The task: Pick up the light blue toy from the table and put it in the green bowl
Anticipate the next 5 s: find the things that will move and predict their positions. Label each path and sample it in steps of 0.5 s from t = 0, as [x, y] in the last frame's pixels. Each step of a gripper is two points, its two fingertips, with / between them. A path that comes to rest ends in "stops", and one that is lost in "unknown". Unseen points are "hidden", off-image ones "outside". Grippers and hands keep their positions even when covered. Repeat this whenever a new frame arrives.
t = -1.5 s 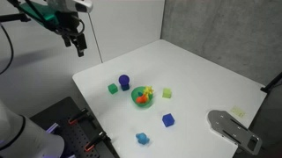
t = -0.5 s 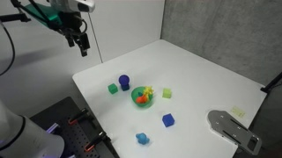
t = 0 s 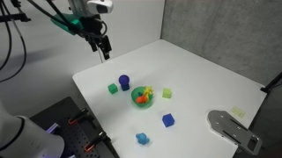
light blue toy: [142, 139] [142, 139] [142, 139] [142, 139] [142, 139] [142, 139] [142, 139] [142, 138] [143, 137] [143, 135] [144, 127]
gripper: [106, 60]/[96, 52] [126, 76]/[117, 66] [137, 95]/[130, 83] [138, 111]/[133, 97] [139, 126]/[136, 110] [145, 131]/[141, 115] [145, 134]/[141, 118] [143, 145]/[141, 129] [144, 142]/[142, 129] [143, 136]/[142, 130] [145, 129]/[144, 124]

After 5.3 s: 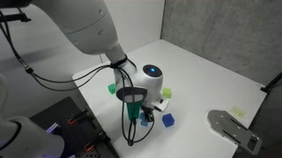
light blue toy: [145, 119] [144, 102] [142, 90] [139, 82] [138, 84] [138, 87] [138, 91] [137, 93] stops
gripper: [146, 121]/[145, 116] [146, 100]/[144, 96] [143, 87]/[142, 83] [139, 83]/[138, 80] [139, 84]/[138, 81] [139, 89]/[138, 86] [139, 92]/[138, 88] [140, 95]/[137, 84] [143, 93]/[139, 82] [145, 85]/[140, 75] [141, 81]/[134, 71]

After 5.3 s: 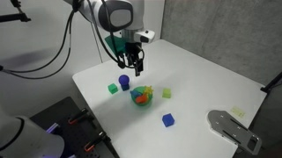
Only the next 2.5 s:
gripper: [137, 76]/[130, 67] [129, 61]/[122, 52] [120, 49]/[111, 41] [110, 42]/[100, 33] stops

